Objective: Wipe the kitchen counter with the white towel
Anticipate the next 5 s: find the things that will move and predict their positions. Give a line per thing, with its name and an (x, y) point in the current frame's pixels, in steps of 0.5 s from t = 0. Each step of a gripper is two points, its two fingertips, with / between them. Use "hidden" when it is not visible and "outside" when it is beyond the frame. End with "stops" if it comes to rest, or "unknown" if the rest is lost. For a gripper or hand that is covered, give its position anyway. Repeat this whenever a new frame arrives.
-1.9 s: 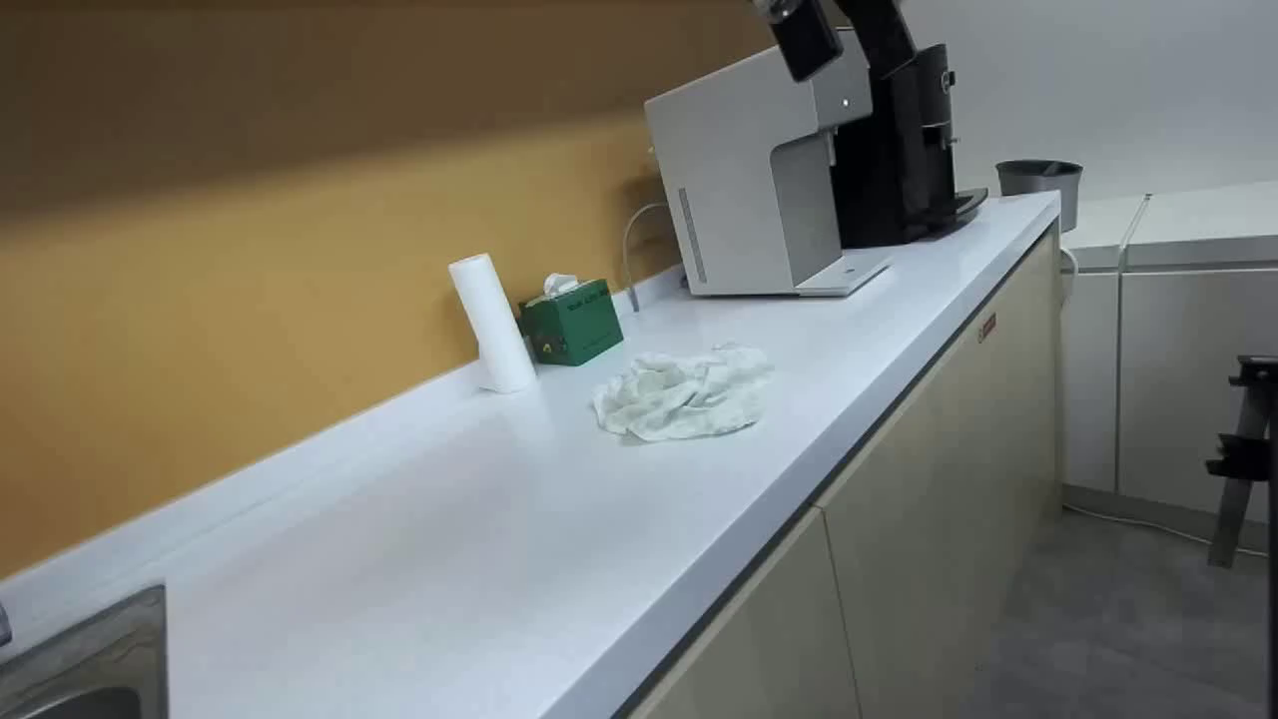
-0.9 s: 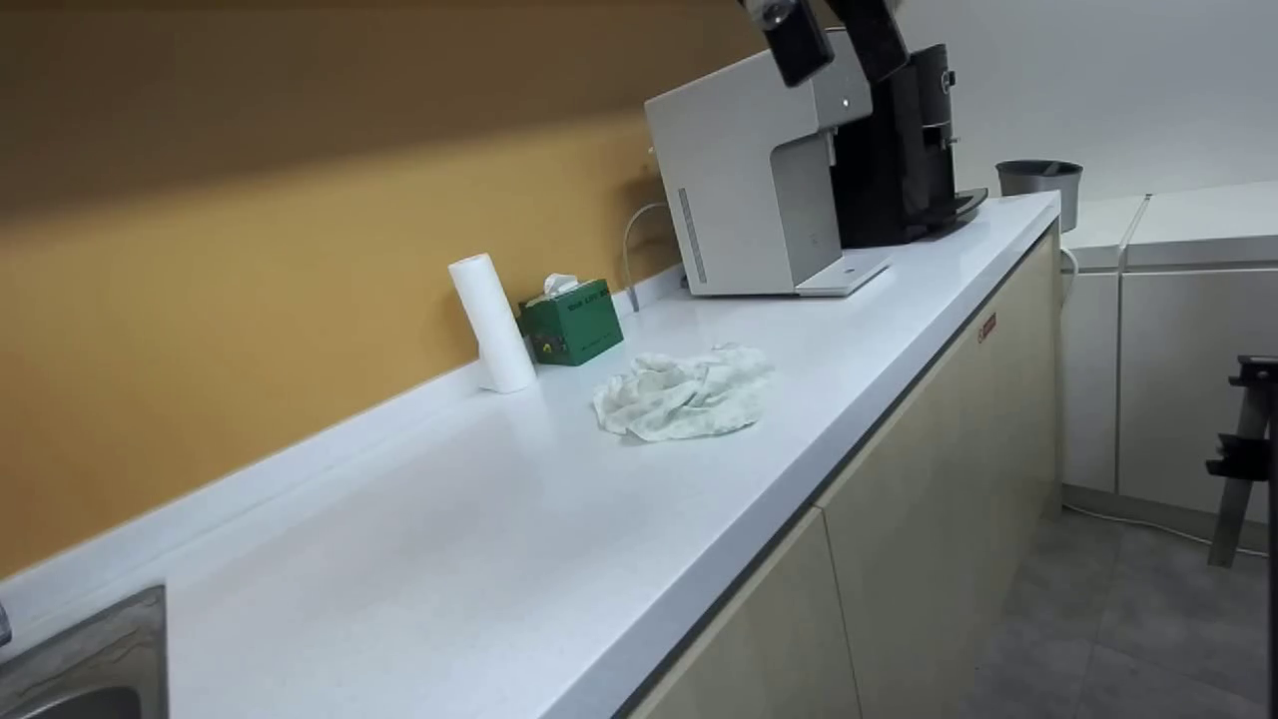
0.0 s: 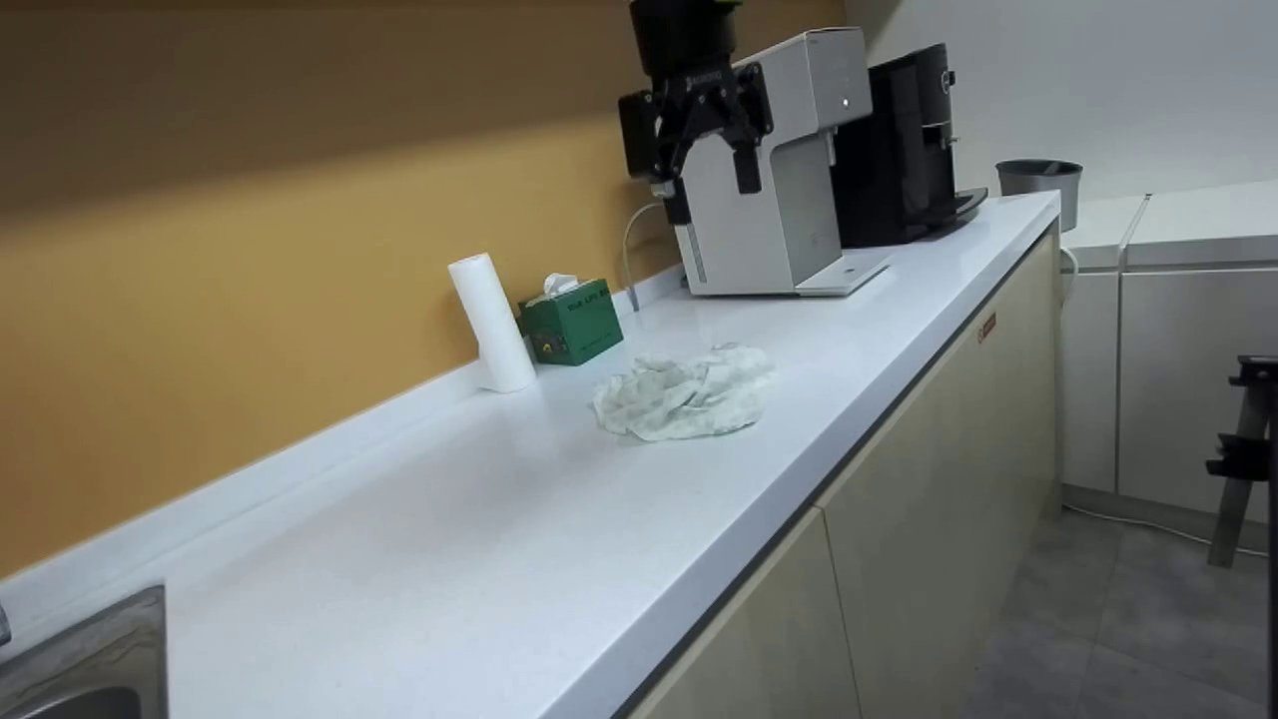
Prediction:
white towel: (683, 393) (683, 393) (683, 393) (683, 393) (683, 393) (680, 396) (673, 401) (674, 399) (679, 394) (713, 371) (755, 347)
gripper: (747, 191)/(684, 221) (727, 267)/(668, 297) (711, 313)/(656, 345) (705, 351)/(651, 384) (707, 360)/(655, 392) (691, 387)/(663, 402) (659, 408)/(656, 410) (660, 407)/(657, 408) (671, 399)/(668, 401) (707, 364)/(704, 365) (758, 334)/(755, 335)

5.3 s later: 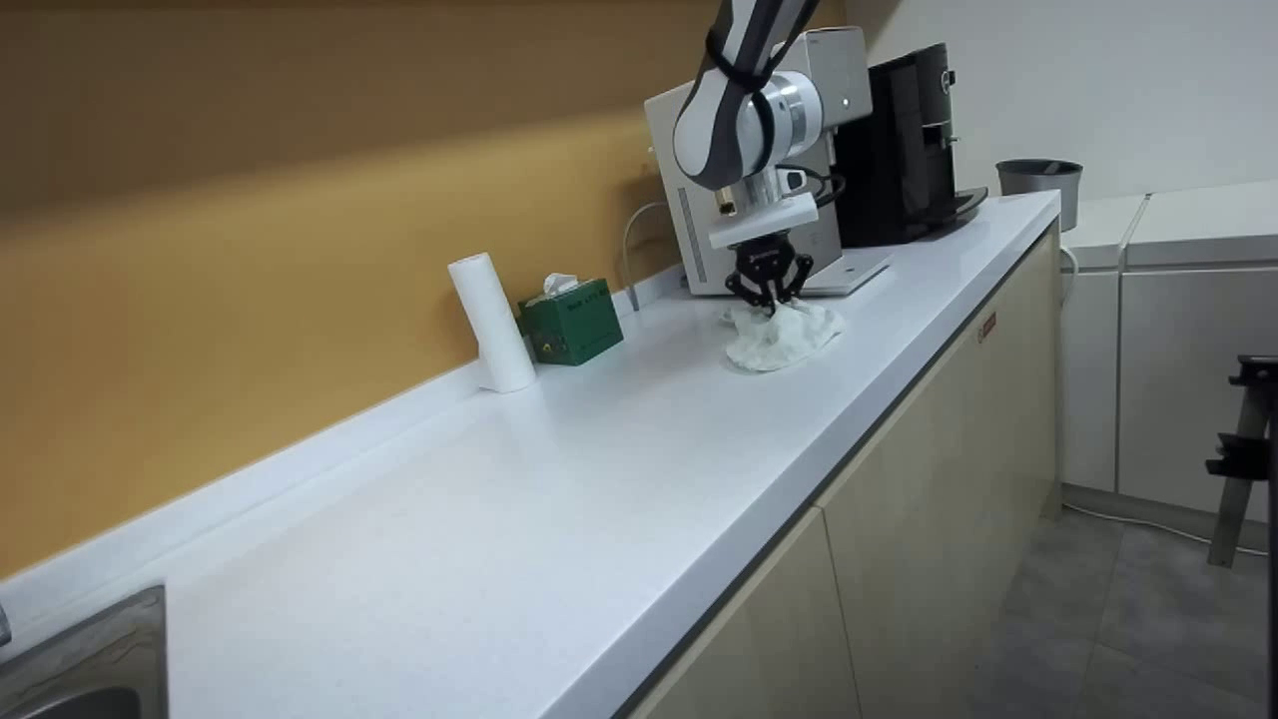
white towel: (781, 334) (777, 339) (774, 344) (756, 358) (686, 407) (651, 443) (646, 439) (629, 412) (618, 390) (655, 357) (709, 322)
gripper: (784, 324)/(782, 325) (814, 317)/(811, 318) (802, 324)/(798, 324) (740, 361)/(737, 362) (670, 423)/(667, 424) (646, 458)/(642, 460) (646, 450)/(642, 452) (623, 411)/(620, 412) (612, 393)/(609, 394) (653, 352)/(650, 353) (718, 317)/(716, 318)

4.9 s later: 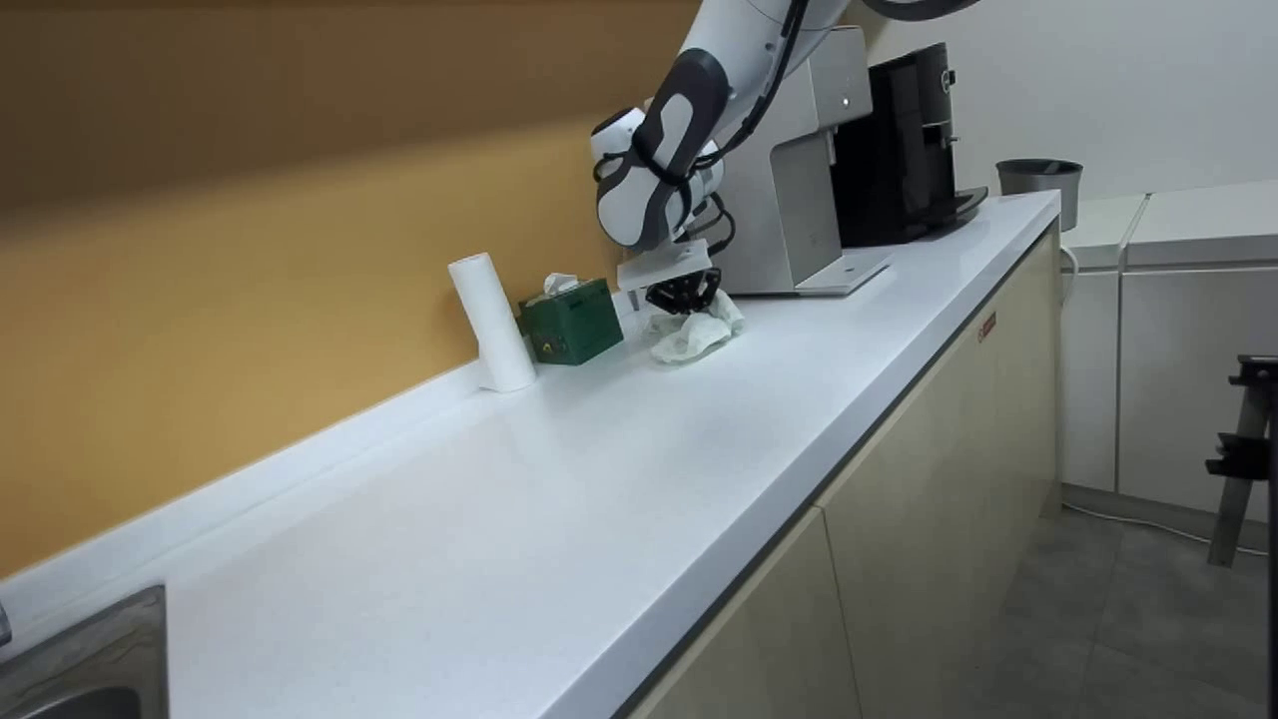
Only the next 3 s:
white towel: (695, 328) (744, 310) (765, 318) (758, 343) (751, 369) (742, 375) (727, 375)
gripper: (700, 326)/(698, 326) (755, 305)/(753, 306) (778, 312)/(775, 313) (769, 346)/(766, 347) (735, 373)/(732, 375) (731, 373)/(707, 386) (712, 344)/(658, 369)

